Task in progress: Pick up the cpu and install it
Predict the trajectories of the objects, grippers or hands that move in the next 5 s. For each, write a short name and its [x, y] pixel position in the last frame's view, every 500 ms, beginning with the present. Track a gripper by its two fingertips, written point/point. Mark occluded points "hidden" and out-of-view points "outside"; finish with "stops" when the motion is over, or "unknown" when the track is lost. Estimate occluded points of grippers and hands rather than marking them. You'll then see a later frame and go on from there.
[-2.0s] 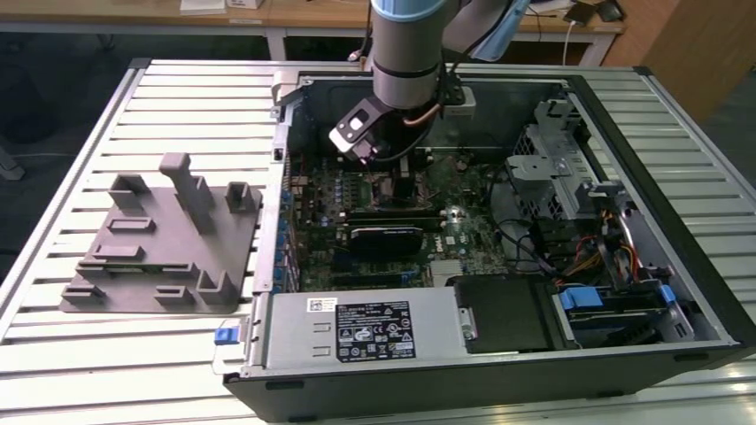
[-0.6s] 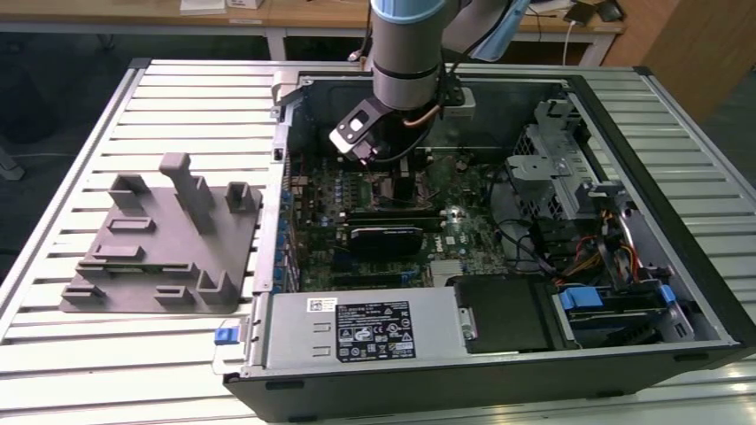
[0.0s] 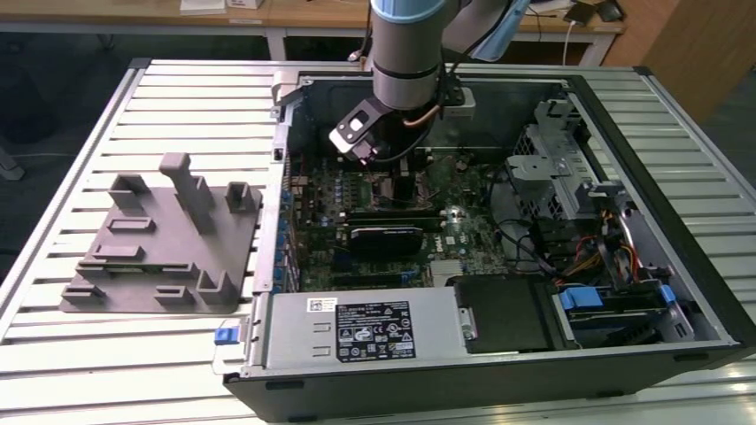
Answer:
gripper: [398, 208]/[396, 181] [398, 205]/[396, 178] [398, 205]/[396, 177] [398, 203]/[396, 180] [398, 202]/[396, 181] [398, 201]/[396, 180] [398, 200]/[397, 181] [398, 197]/[397, 186] stops

